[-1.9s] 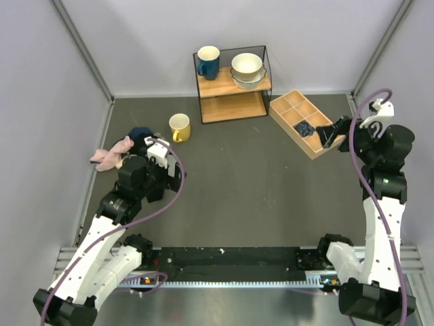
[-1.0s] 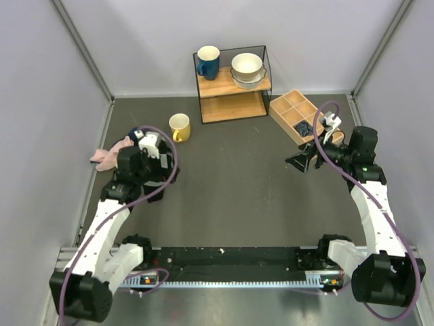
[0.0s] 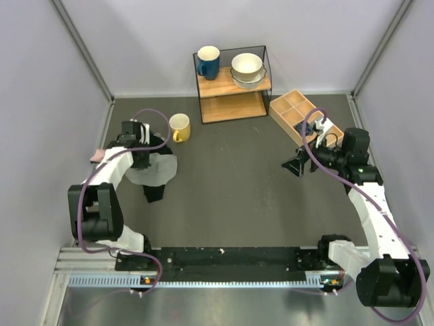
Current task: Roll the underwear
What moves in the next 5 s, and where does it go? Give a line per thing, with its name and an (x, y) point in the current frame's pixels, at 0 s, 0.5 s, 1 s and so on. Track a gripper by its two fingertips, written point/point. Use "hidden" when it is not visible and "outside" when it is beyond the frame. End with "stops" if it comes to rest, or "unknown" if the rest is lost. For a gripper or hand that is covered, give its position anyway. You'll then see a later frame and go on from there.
grey underwear: (153, 170) (141, 160) (185, 160) (248, 190) (248, 197) (247, 197) (246, 195) (245, 192) (247, 192) (248, 192) (268, 186)
robot's left gripper: (143, 167)/(144, 167) (136, 151)/(136, 151) (171, 143)/(171, 143) (236, 172)/(238, 173) (188, 148)/(208, 157) (175, 168)/(192, 182) (187, 171)/(201, 187) (222, 199)/(224, 219) (236, 203)/(237, 219) (237, 205)/(237, 205) (260, 190)/(260, 190)
robot's right gripper: (282, 163)/(296, 150) (282, 164)/(296, 152) (282, 164)/(296, 152) (282, 165)/(296, 153) (267, 194)/(270, 175) (260, 227)/(255, 218) (258, 216)/(258, 216) (266, 184)/(266, 184) (273, 170)/(273, 170) (272, 171)/(272, 171) (291, 157)/(291, 157)

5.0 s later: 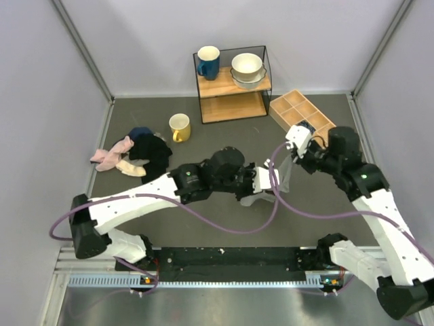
grey underwear: (270, 186) (252, 199) (240, 202) (239, 202) (240, 204) (248, 206) stops
robot's left gripper: (263, 188)/(263, 188) (217, 194)/(220, 197) (197, 184)/(214, 189) (197, 167)/(212, 177) (182, 173)/(198, 184) (190, 177)/(204, 189) (196, 183)/(209, 191) (210, 187)/(216, 188) (209, 182)/(215, 182) stops
robot's right gripper: (293, 154)/(293, 154) (241, 154)/(241, 153) (251, 177)/(254, 166) (273, 218)/(269, 208) (274, 218)/(274, 218) (286, 221)/(283, 213) (243, 173)/(241, 164) (238, 168)/(235, 160) (238, 167)/(236, 160) (237, 167)/(235, 160) (234, 171)/(232, 164)

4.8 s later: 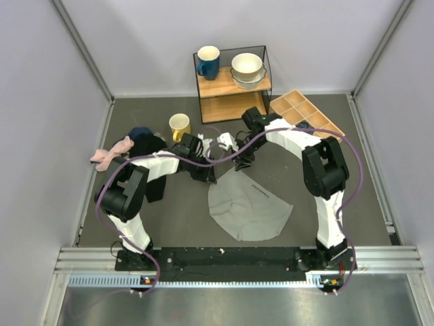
robot's left gripper: (212, 182)/(216, 183) (212, 182)/(216, 183) (212, 183)/(217, 184) (213, 185)/(215, 185) (212, 183)/(212, 183) (211, 178)/(211, 178) (213, 175)/(213, 175) (217, 175)/(217, 175) (223, 179)/(223, 179) (218, 176)/(226, 178) (218, 176)/(224, 179)
robot's right gripper: (235, 170)/(233, 163) (235, 173)/(232, 165) (233, 173)/(230, 166) (232, 171)/(232, 170) (232, 167)/(232, 167) (231, 164)/(231, 164) (231, 162)/(231, 162) (237, 161)/(237, 161) (242, 167)/(242, 167) stops

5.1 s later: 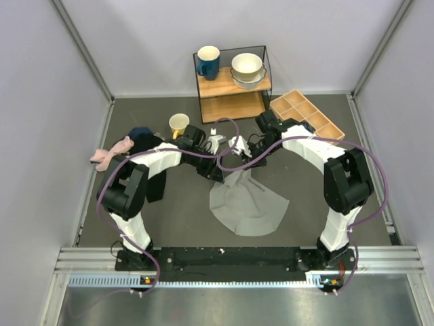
grey underwear: (247, 204) (247, 204) (247, 204) (247, 204) (247, 204) (248, 205) (251, 207) (255, 211) (256, 213) stops
robot's left gripper: (218, 179)/(224, 182) (220, 182)/(225, 185) (220, 178)/(225, 182) (221, 181)/(225, 185) (224, 182)/(224, 182) (224, 182)/(224, 182) (233, 189)/(233, 189) (247, 200)/(247, 200) (262, 209)/(262, 209) (266, 216)/(266, 216) (271, 220)/(272, 220)
robot's right gripper: (244, 169)/(244, 169) (244, 169)/(244, 169) (244, 169)/(244, 169) (244, 169)/(244, 169) (244, 169)/(244, 169) (244, 170)/(244, 170) (250, 169)/(250, 169) (262, 181)/(262, 181) (271, 188)/(271, 188) (280, 198)/(280, 198) (285, 206)/(284, 202)

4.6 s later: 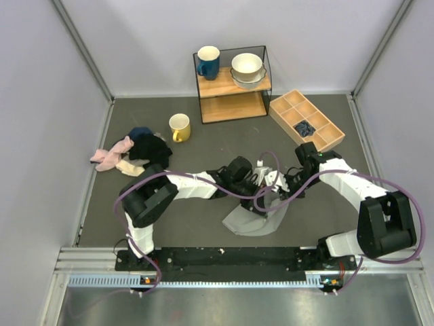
grey underwear: (258, 215) (258, 214) (258, 214) (258, 213) (258, 213) (258, 214) (258, 213) (255, 207) (249, 190) (246, 186) (246, 186)
robot's left gripper: (268, 217)/(268, 217) (270, 220)/(273, 221) (253, 200)/(258, 203) (218, 218)/(225, 221) (225, 218)/(231, 220) (227, 222)/(229, 223) (228, 218)/(228, 218) (223, 212)/(223, 212) (218, 185)/(218, 185) (208, 178)/(214, 179) (170, 147)/(193, 154)
robot's right gripper: (281, 199)/(281, 199) (286, 207)/(284, 201) (282, 199)/(281, 197) (261, 189)/(259, 183) (258, 190)/(255, 182) (258, 190)/(255, 183) (257, 187)/(257, 187) (257, 179)/(257, 179) (255, 165)/(255, 165) (258, 160)/(259, 156) (266, 187)/(260, 168)

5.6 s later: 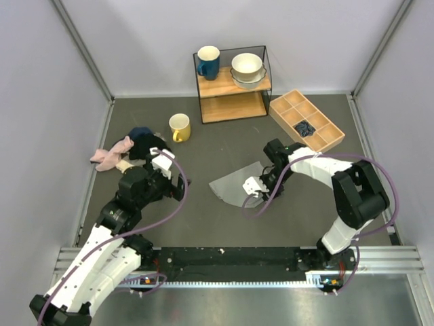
robot's right gripper: (266, 201)/(260, 193) (264, 199)/(260, 195) (262, 196)/(262, 196) (254, 182)/(254, 182) (250, 175)/(248, 172) (244, 165)/(243, 159) (243, 178)/(240, 167) stops

